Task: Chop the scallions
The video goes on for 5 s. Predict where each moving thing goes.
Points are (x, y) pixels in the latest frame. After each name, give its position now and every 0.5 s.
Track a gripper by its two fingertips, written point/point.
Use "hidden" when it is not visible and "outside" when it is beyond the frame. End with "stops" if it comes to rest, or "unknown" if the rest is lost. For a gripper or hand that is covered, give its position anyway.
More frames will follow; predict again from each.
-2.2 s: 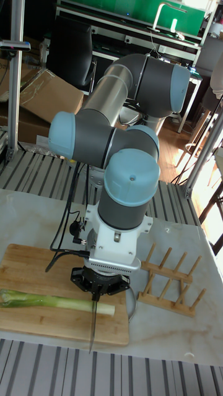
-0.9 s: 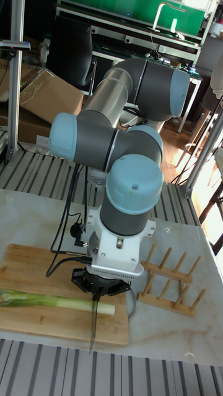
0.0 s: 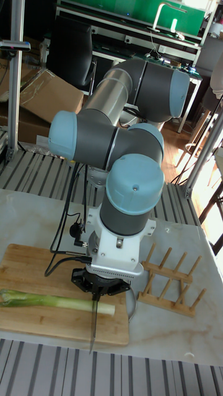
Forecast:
steel cleaver: (96, 306) (96, 303) (95, 302) (95, 306) (98, 311) (101, 314) (101, 316) (100, 315) (98, 313) (97, 310) (95, 306)
long green scallion: (56, 302) (57, 300) (56, 299) (56, 302) (58, 307) (60, 310) (61, 310) (60, 309) (58, 309) (57, 307) (56, 305)
white scallion piece: (105, 308) (105, 306) (104, 305) (104, 309) (107, 314) (109, 317) (110, 317) (109, 316) (108, 314) (107, 312) (105, 309)
pale green scallion piece: (84, 305) (84, 302) (83, 302) (83, 305) (86, 311) (88, 314) (89, 314) (88, 313) (87, 311) (85, 309) (83, 306)
bamboo cutting board: (61, 296) (61, 296) (61, 296) (62, 297) (64, 298) (66, 300) (66, 300) (66, 300) (66, 300) (65, 299) (64, 298)
black two-finger gripper: (94, 300)/(98, 300) (94, 296)/(98, 297) (93, 295)/(98, 296) (94, 299)/(98, 300) (96, 304)/(101, 305) (98, 308)/(103, 309) (99, 309)/(103, 310) (98, 308)/(102, 309) (96, 307)/(100, 307) (95, 304)/(99, 304) (93, 300)/(97, 300)

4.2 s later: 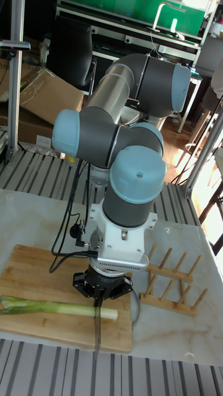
steel cleaver: (98, 312) (96, 308) (94, 304) (94, 301) (97, 302) (98, 305) (98, 308) (99, 307) (101, 306) (105, 302) (114, 293)
long green scallion: (58, 308) (57, 306) (56, 304) (55, 303) (56, 303) (57, 304) (56, 304) (52, 304) (48, 304) (46, 304) (46, 304)
white scallion piece: (108, 314) (106, 311) (104, 308) (104, 306) (106, 306) (107, 308) (108, 308) (109, 308) (111, 307) stops
pale green scallion piece: (86, 311) (84, 308) (83, 305) (82, 302) (84, 303) stops
black two-finger gripper: (95, 306)/(100, 307) (94, 302)/(98, 303) (92, 298)/(97, 299) (92, 295)/(96, 296) (95, 295)/(99, 296) (95, 299)/(100, 300) (96, 301)/(100, 302) (97, 301)/(101, 301) (99, 300)/(103, 300) (103, 296)/(107, 296) (111, 287)/(115, 287)

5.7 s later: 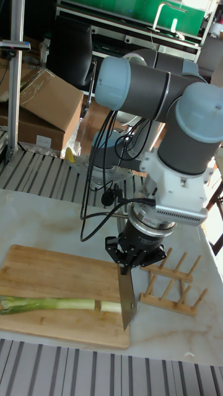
steel cleaver: (125, 279) (125, 279) (125, 278) (124, 278) (123, 277) (123, 278) (123, 278) (123, 278) (120, 278) (110, 278) (100, 278)
black two-finger gripper: (122, 274)/(126, 274) (122, 273)/(126, 274) (121, 272)/(126, 273) (121, 271)/(125, 272) (120, 271)/(124, 272) (120, 271)/(124, 272) (120, 272)/(124, 272) (120, 272)/(124, 273) (117, 272)/(121, 272) (107, 272)/(111, 272) (97, 272)/(101, 272)

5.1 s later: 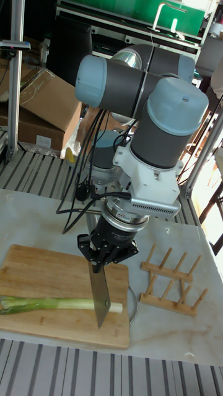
steel cleaver: (98, 278) (97, 276) (94, 278) (88, 285) (82, 292) (77, 296) (74, 296) (74, 297) (75, 298) (75, 299) (74, 300)
black two-finger gripper: (95, 272)/(99, 272) (95, 271)/(99, 271) (92, 273)/(96, 273) (86, 279)/(90, 280) (80, 286)/(84, 287) (75, 290)/(79, 291) (71, 290)/(76, 291) (72, 291)/(76, 292) (73, 292)/(77, 293) (73, 293)/(77, 294) (72, 295)/(77, 295)

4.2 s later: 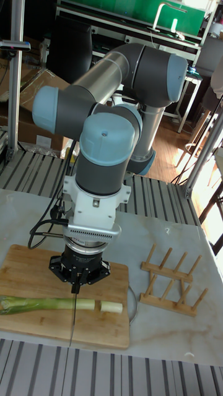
steel cleaver: (75, 298) (75, 299) (74, 301) (74, 302) (73, 303) (73, 305) (74, 307) (76, 309) (77, 310) (76, 309) (75, 308)
long green scallion: (46, 304) (46, 305) (46, 305) (46, 305) (46, 305) (46, 306) (43, 306) (40, 307) (37, 307) (35, 307) (35, 307)
black two-finger gripper: (73, 292)/(77, 293) (72, 294)/(77, 294) (72, 295)/(76, 296) (72, 297)/(76, 297) (71, 298)/(75, 298) (71, 299)/(75, 299) (72, 301)/(76, 301) (74, 303)/(78, 303) (75, 304)/(79, 304) (74, 302)/(79, 303) (73, 302)/(77, 302)

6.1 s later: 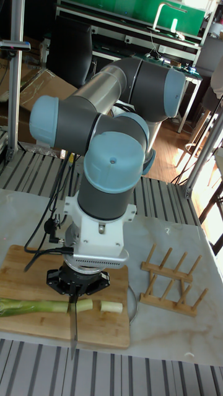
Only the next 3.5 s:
steel cleaver: (73, 309) (78, 309) (76, 306) (72, 303) (64, 298) (58, 294) (52, 296) (48, 297)
pale green scallion piece: (82, 306) (87, 306) (88, 306) stops
black two-finger gripper: (70, 302)/(75, 303) (75, 303)/(80, 304) (73, 299)/(77, 300) (69, 296)/(74, 296) (62, 291)/(66, 292) (55, 288)/(60, 289) (50, 290)/(54, 290) (45, 291)/(50, 292)

